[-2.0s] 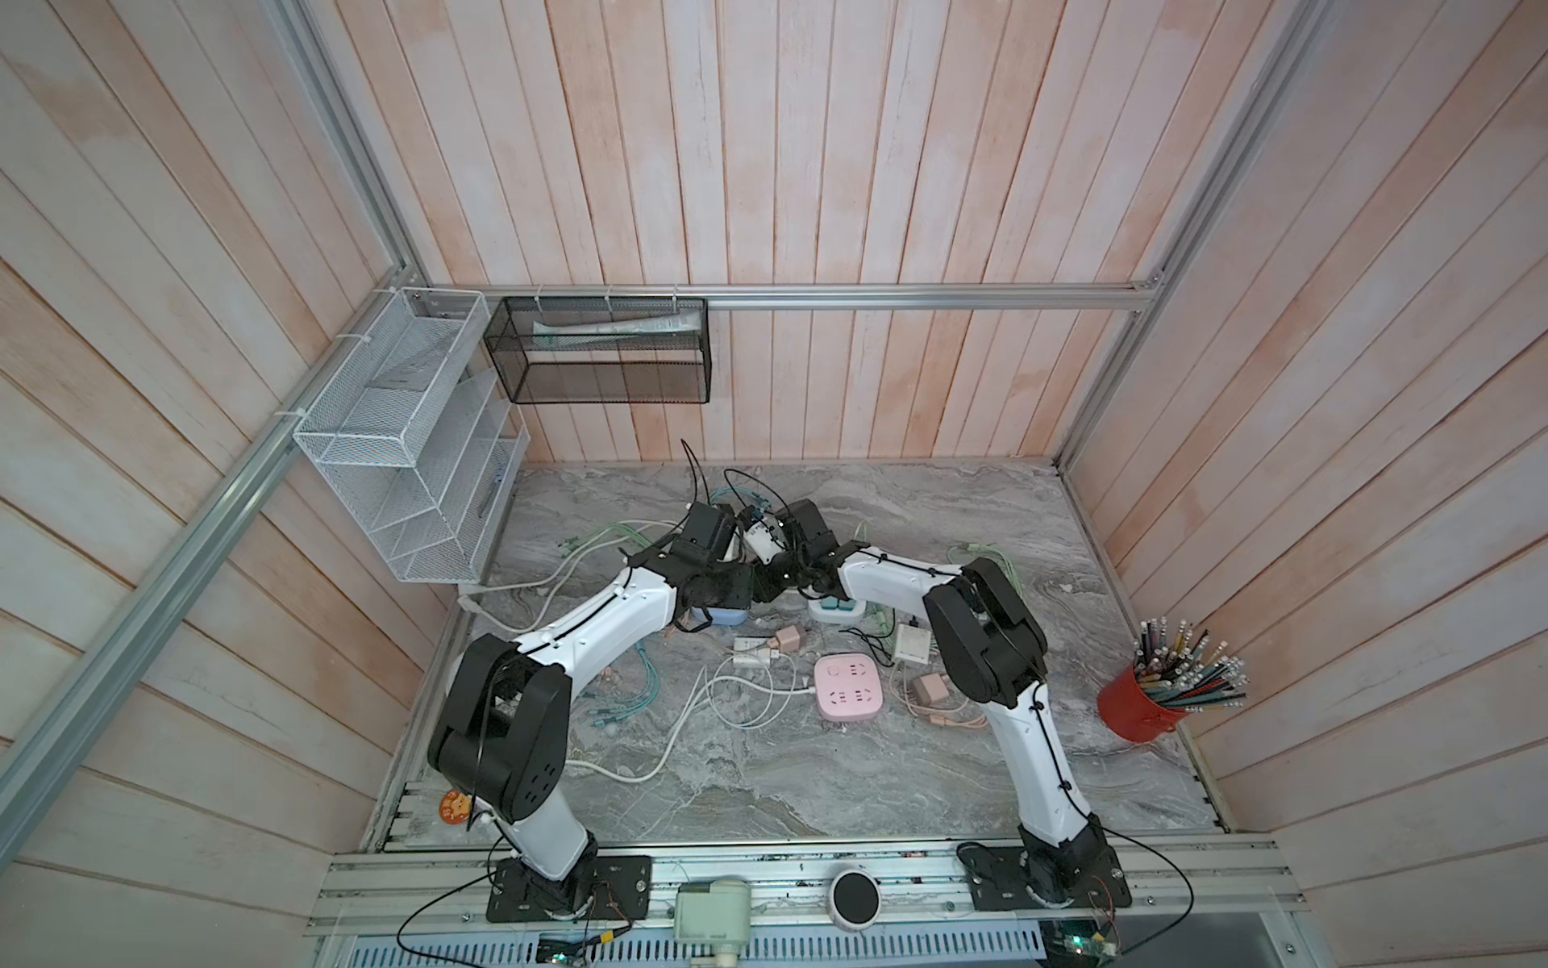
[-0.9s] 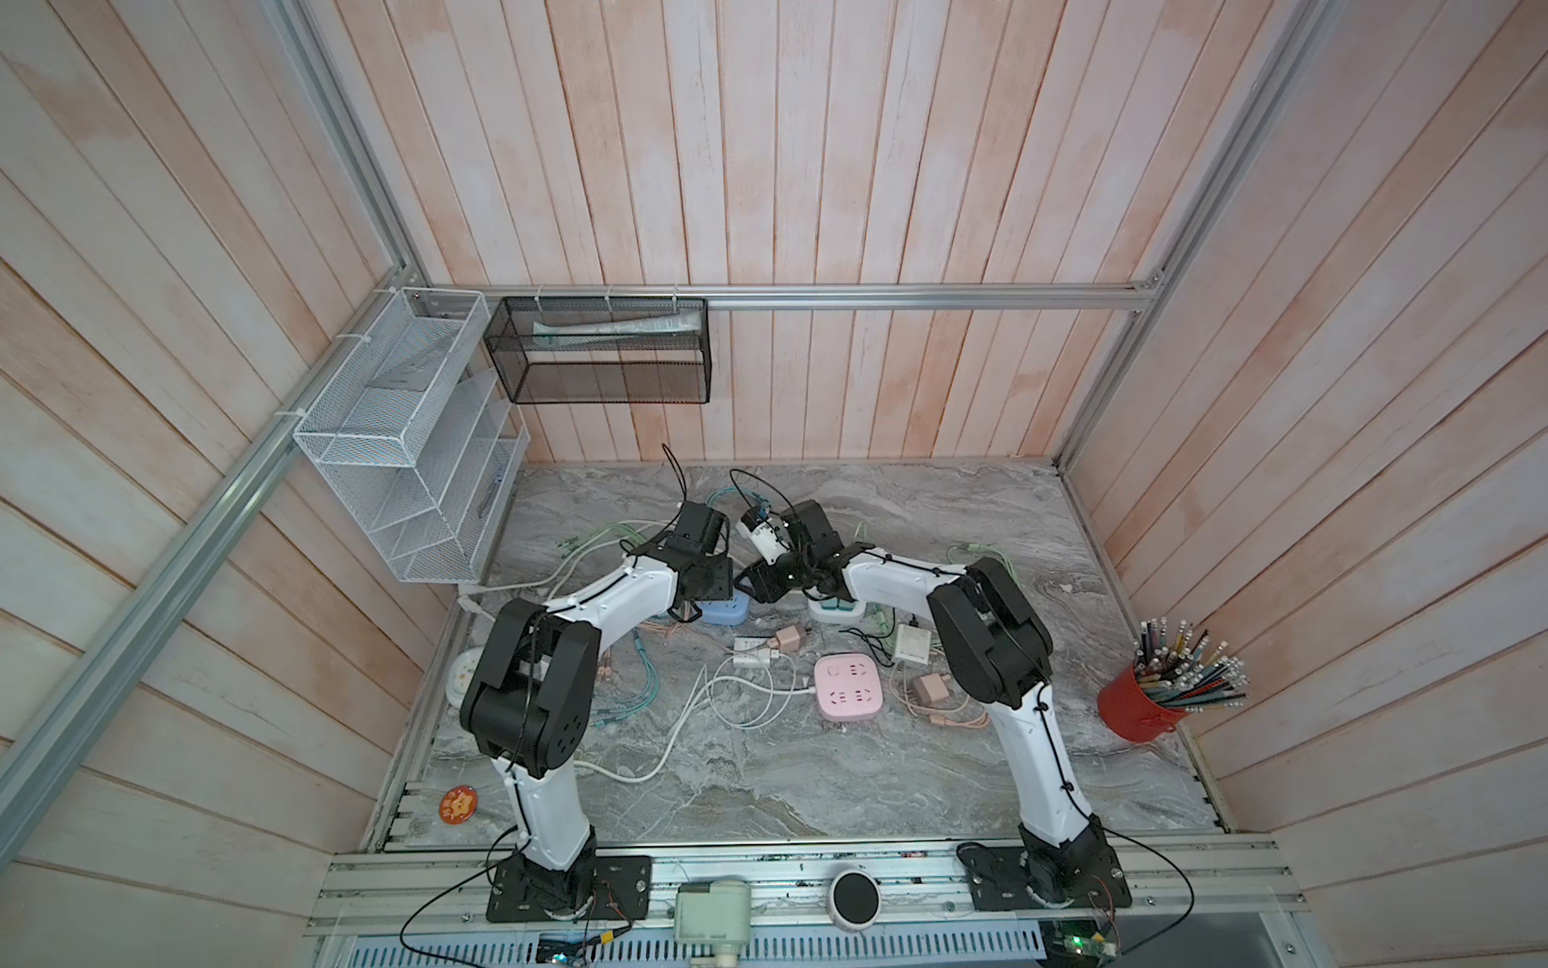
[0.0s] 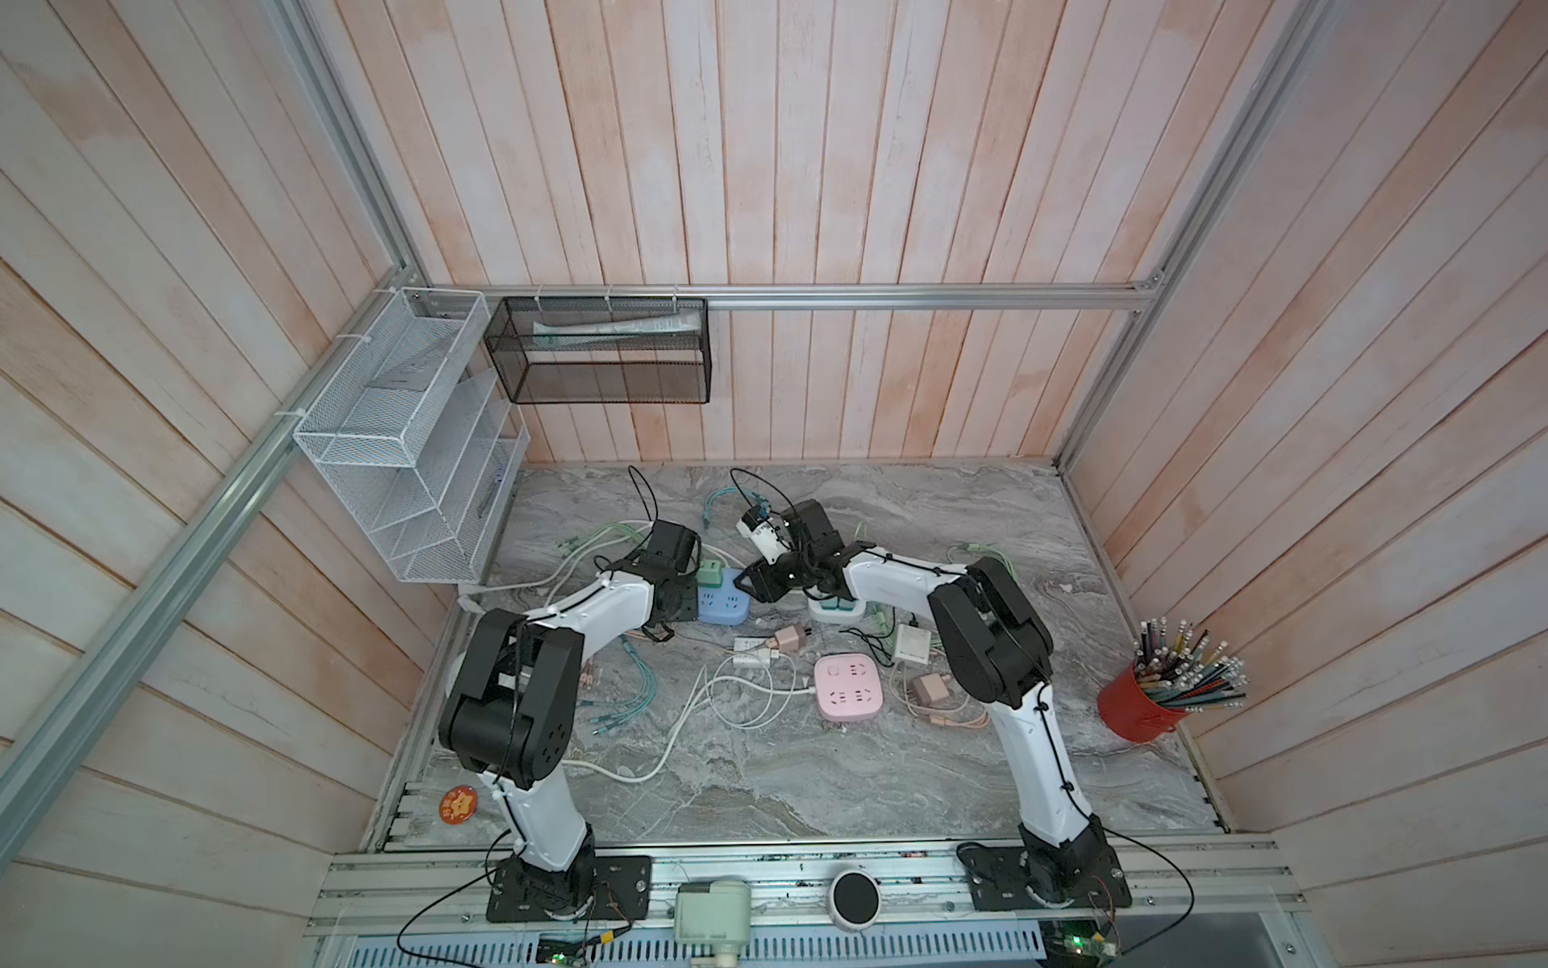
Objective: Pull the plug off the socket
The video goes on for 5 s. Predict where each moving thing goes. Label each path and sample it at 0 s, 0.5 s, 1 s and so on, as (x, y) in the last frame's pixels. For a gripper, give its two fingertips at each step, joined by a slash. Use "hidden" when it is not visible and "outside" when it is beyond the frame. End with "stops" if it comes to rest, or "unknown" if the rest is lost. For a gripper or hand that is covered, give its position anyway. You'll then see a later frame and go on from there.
robot's left gripper: (654, 605)/(687, 604) (670, 602)/(707, 602) (674, 578)/(717, 578) (688, 575)/(729, 576) (695, 574)/(729, 575) (700, 577)/(727, 578) (704, 576)/(726, 578) (705, 572)/(728, 572) (705, 559)/(729, 558) (675, 570)/(698, 566) (677, 571)/(699, 567)

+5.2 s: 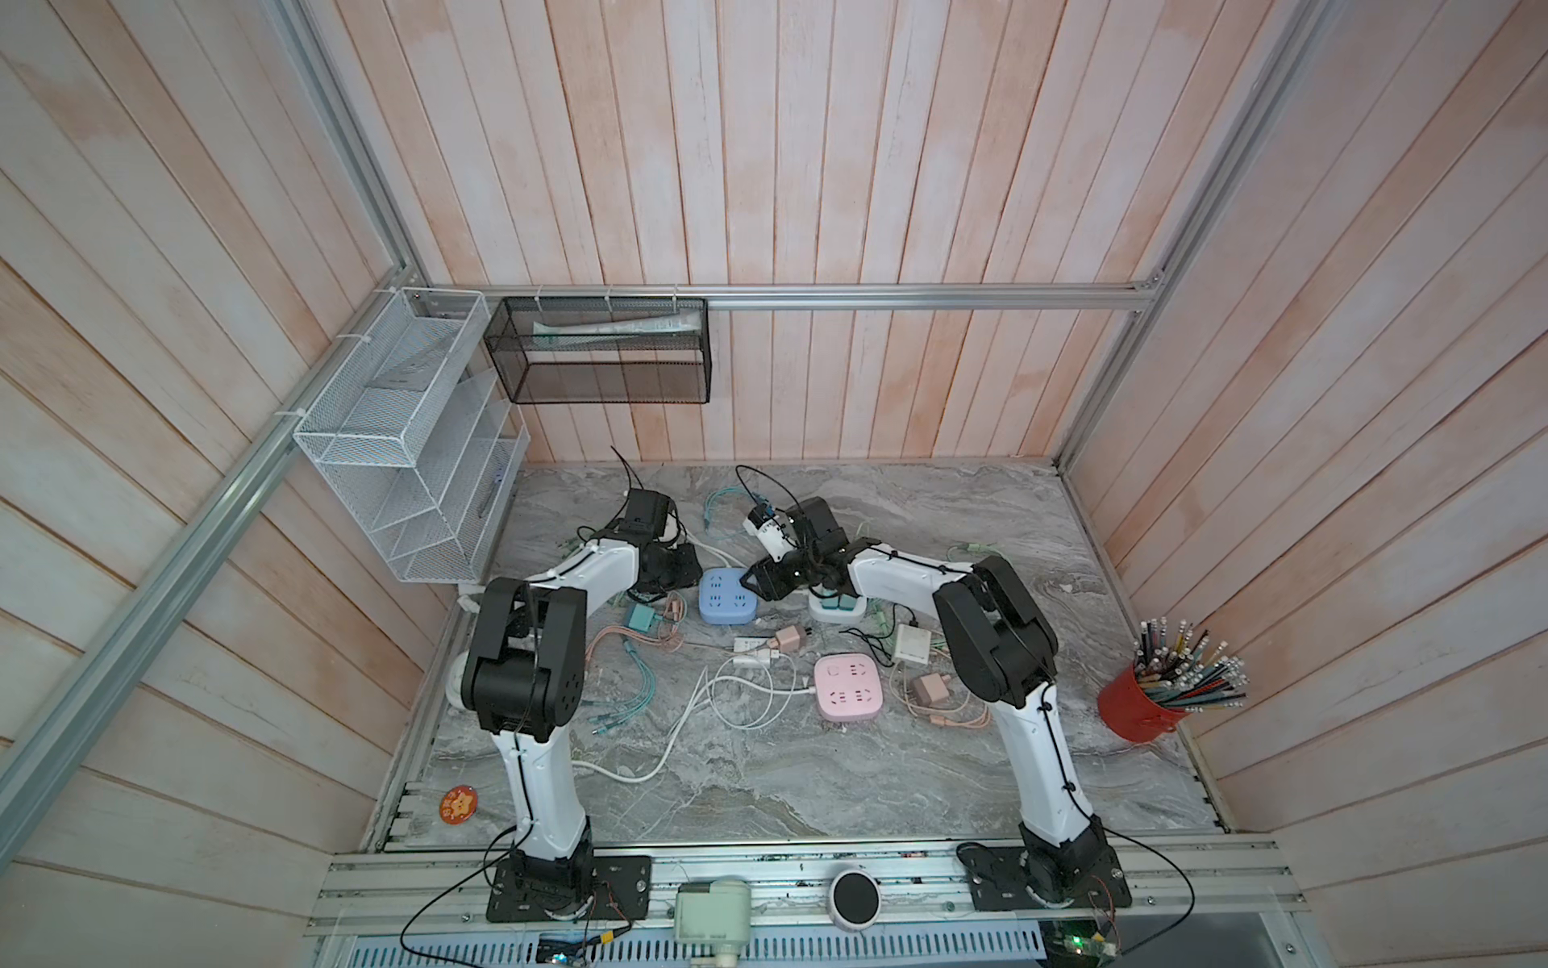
robot's left gripper: (679, 577)/(700, 573) (669, 584)/(697, 578) (658, 585)/(706, 575) (671, 576)/(716, 562) (689, 563)/(719, 543) (719, 558)/(758, 545) (758, 565)/(802, 561) (791, 579)/(832, 588) (807, 584)/(844, 598) stops
robot's right gripper: (742, 582)/(760, 570) (744, 582)/(764, 570) (745, 580)/(766, 567) (749, 549)/(771, 535) (769, 539)/(793, 526) (815, 541)/(841, 529) (868, 544)/(897, 538) (879, 586)/(901, 584) (855, 607)/(873, 606) (839, 593)/(853, 592) (844, 585)/(858, 584)

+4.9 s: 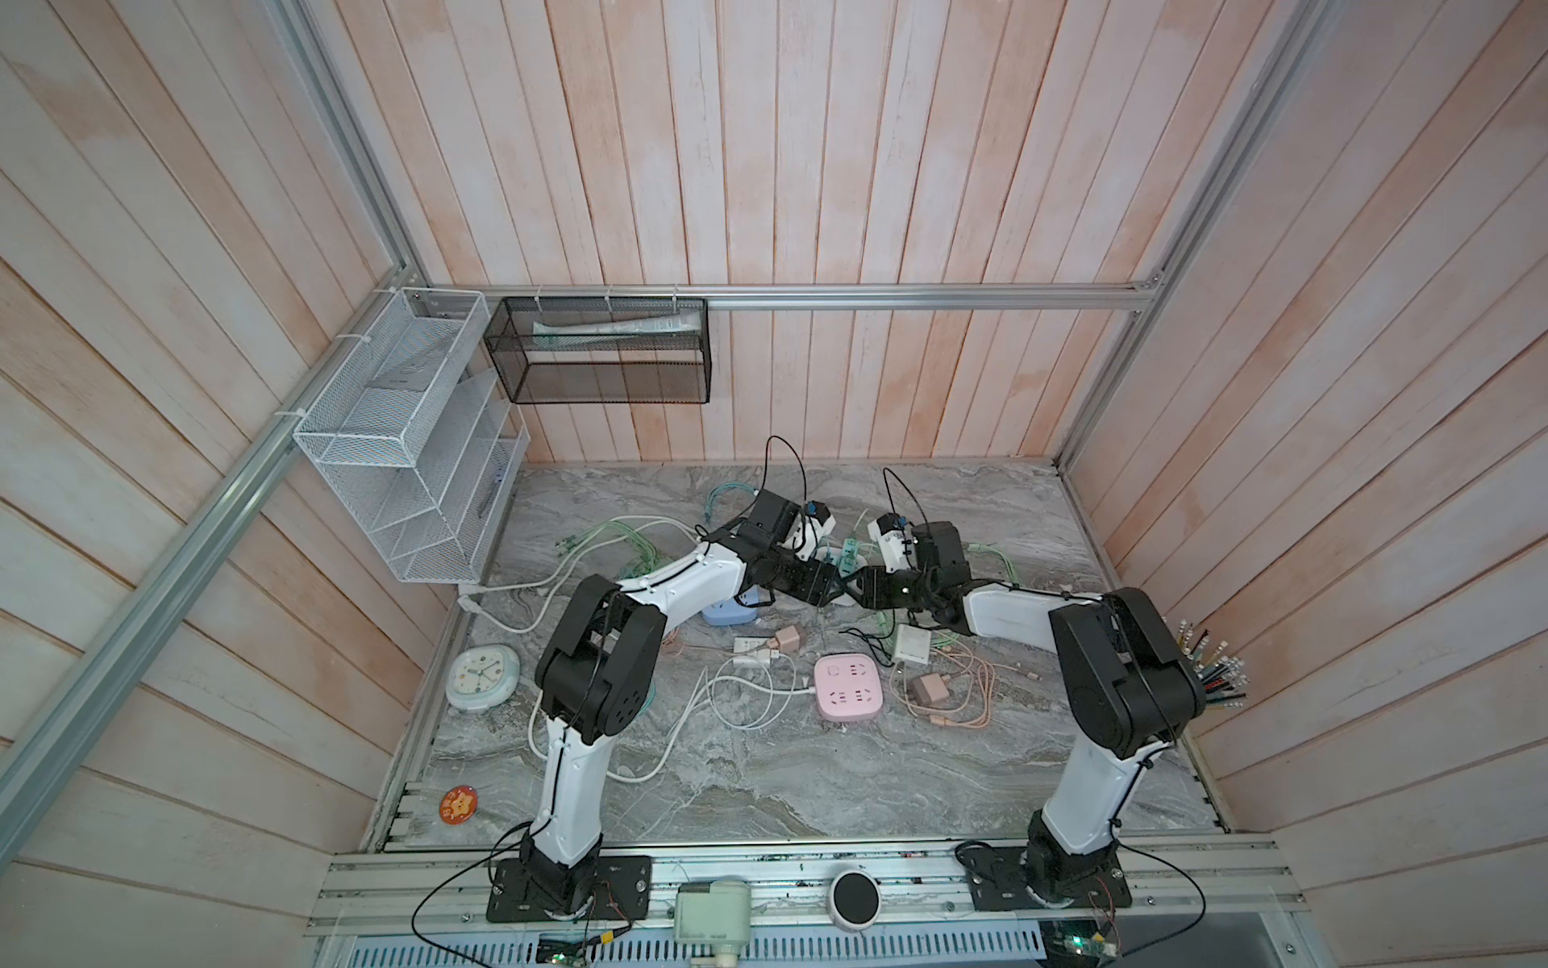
robot's left gripper: (812, 577)/(844, 590) (812, 565)/(842, 583) (818, 549)/(840, 580) (824, 560)/(837, 597) (842, 565)/(852, 603) (842, 574)/(853, 607) (838, 573)/(848, 600) (840, 579)/(846, 599) (834, 578)/(843, 596) (836, 575)/(846, 594) (833, 558)/(844, 576)

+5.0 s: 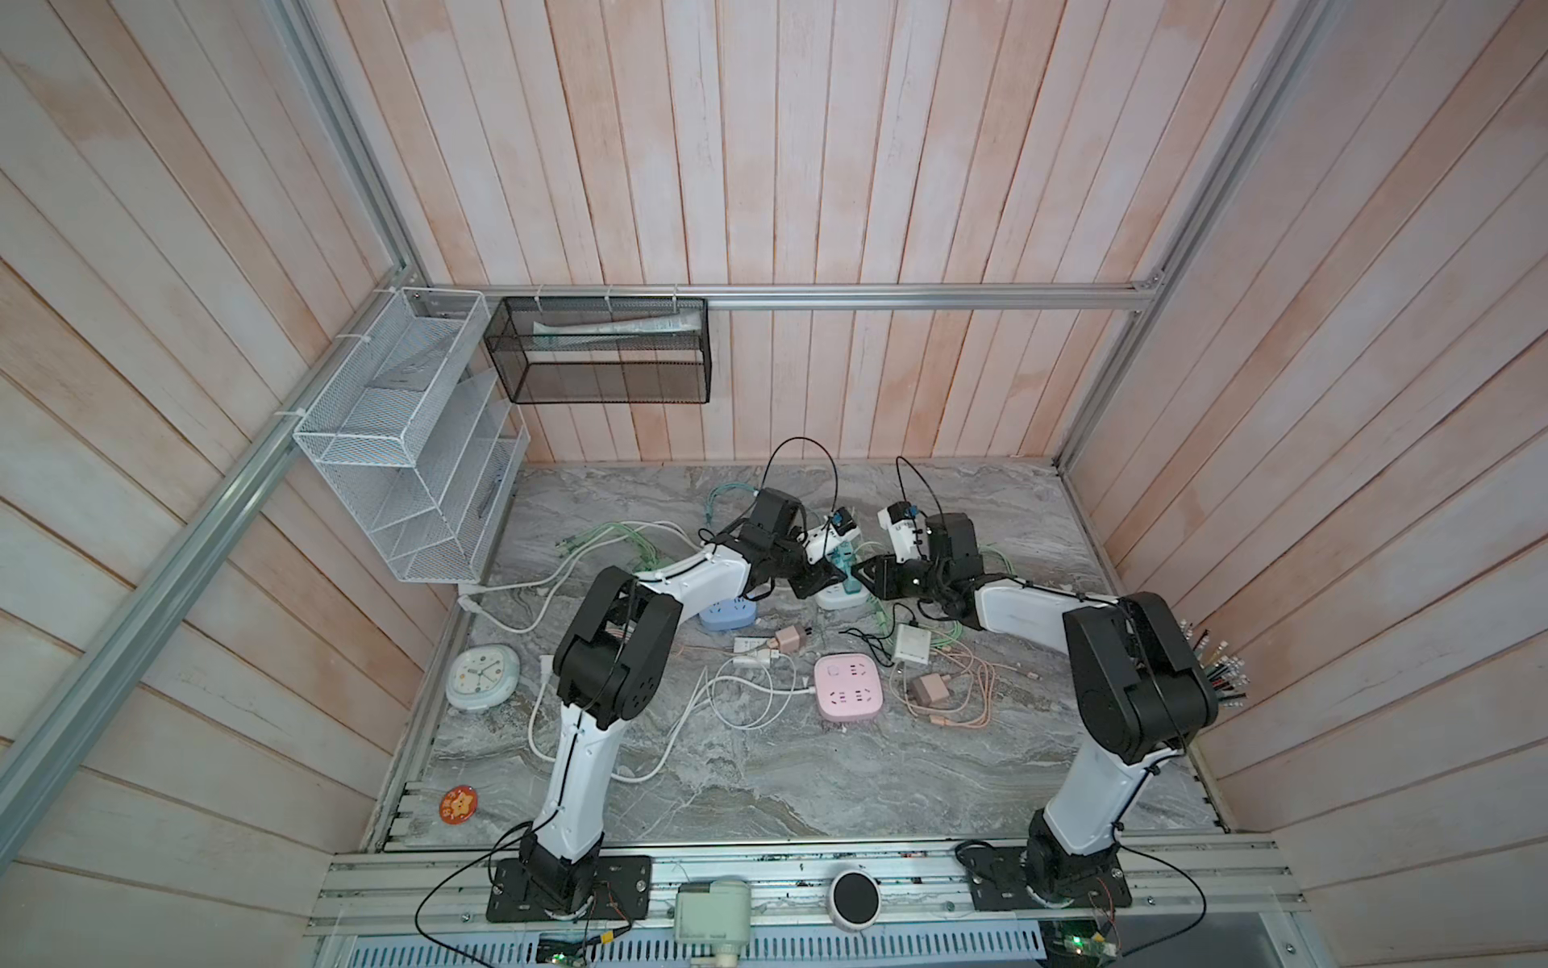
teal charger plug: (832, 564) (815, 549) (793, 537) (791, 547) hidden hidden hidden hidden hidden hidden hidden
robot's left gripper: (833, 558)/(844, 576) (816, 546)/(828, 562) (793, 542)/(808, 552) (788, 553)/(804, 560) (769, 556)/(787, 562) (752, 556)/(794, 574) (758, 546)/(801, 566) (780, 555)/(821, 579) stops

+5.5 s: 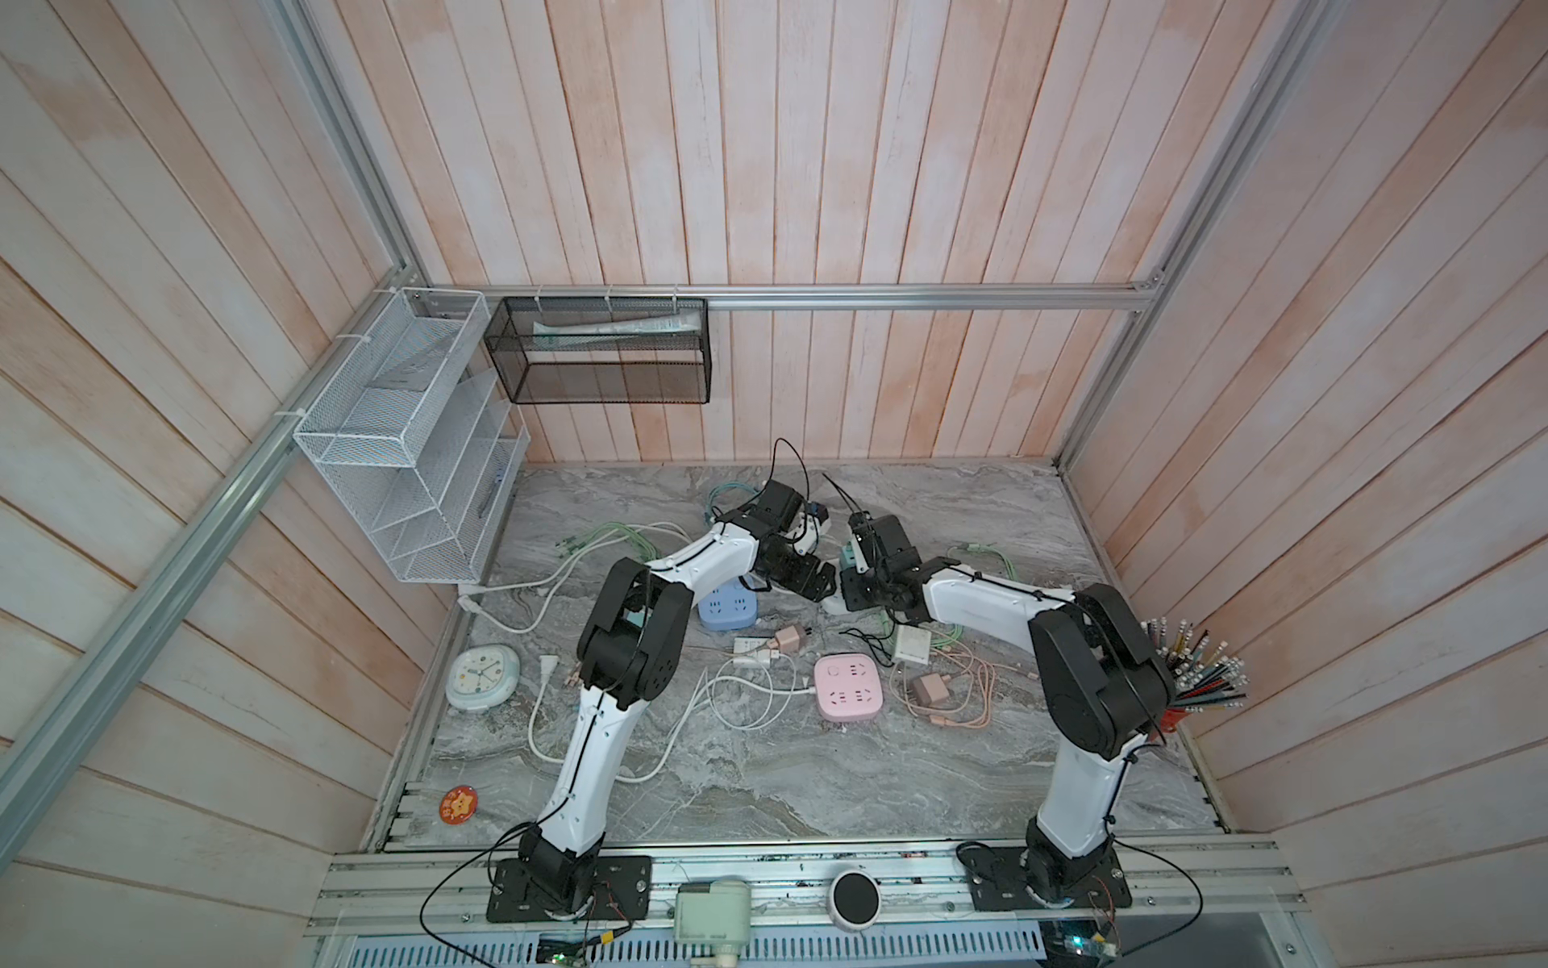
robot's right gripper: (849, 584)/(860, 581) (849, 584)/(861, 582) (851, 582)/(862, 579) (851, 583)/(862, 580) (851, 576)/(863, 574) (862, 584)/(874, 583) (887, 593)/(898, 594) (885, 594)/(909, 596) (884, 567)/(913, 567) (856, 564)/(882, 560) (851, 568)/(874, 565)

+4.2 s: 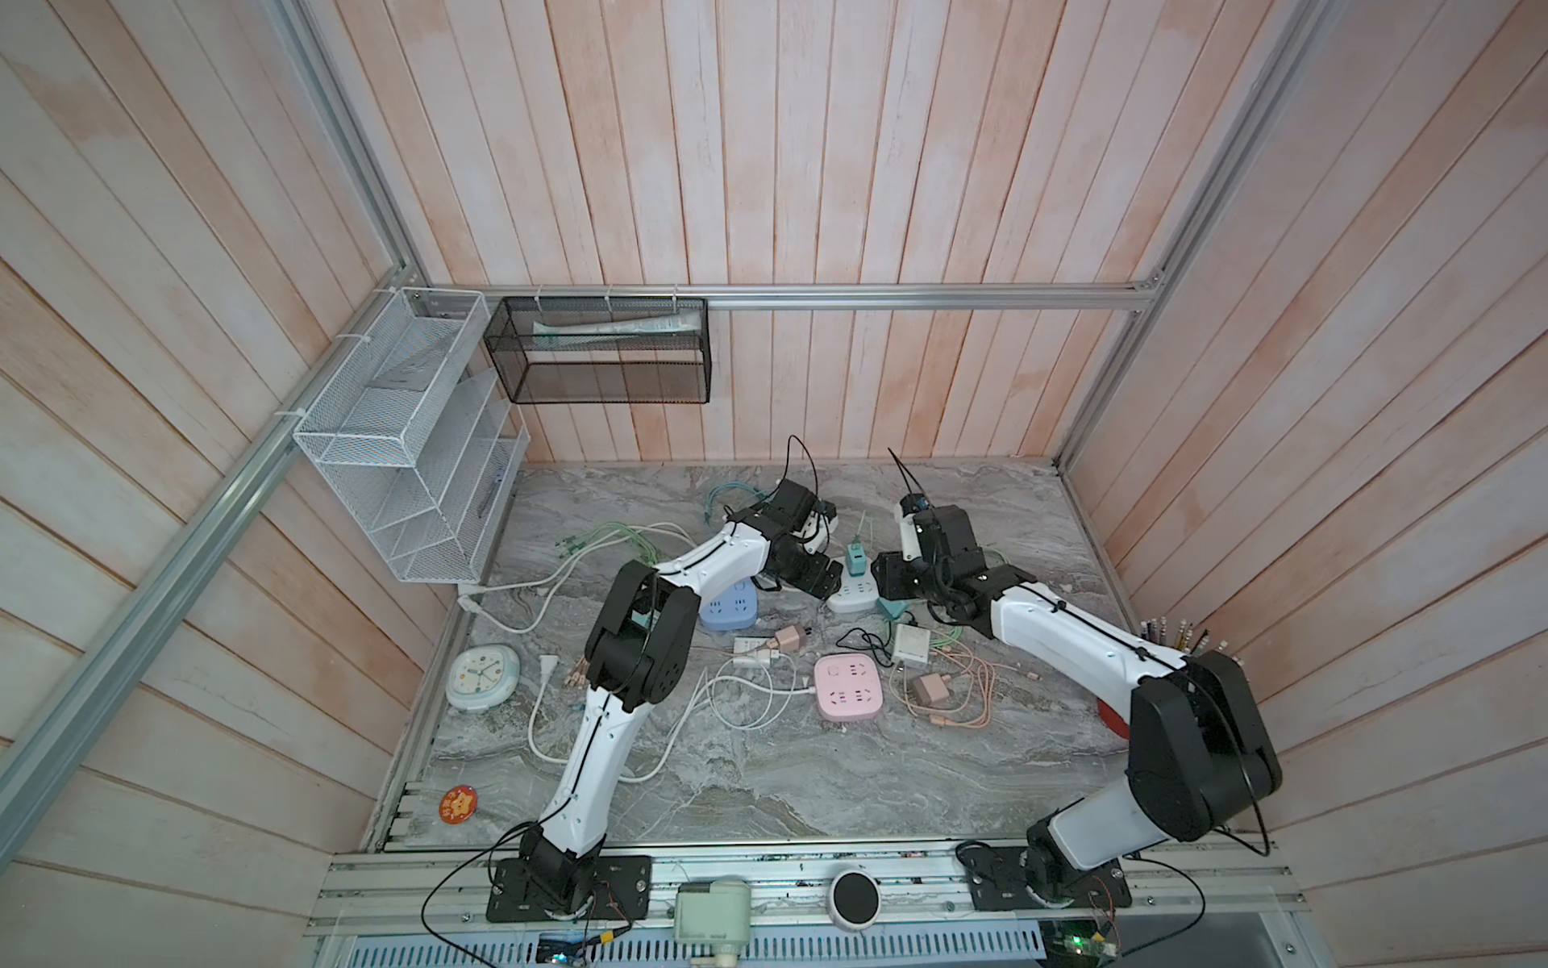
robot's right gripper: (874, 566)/(901, 565) (851, 564)/(875, 561) (847, 564)/(870, 560) (845, 568)/(864, 564) (848, 563)/(860, 561) (846, 565)/(857, 562) (847, 565)/(858, 563) (850, 564)/(861, 563) (851, 564)/(863, 563) (844, 564)/(856, 562) (838, 563)/(849, 561)

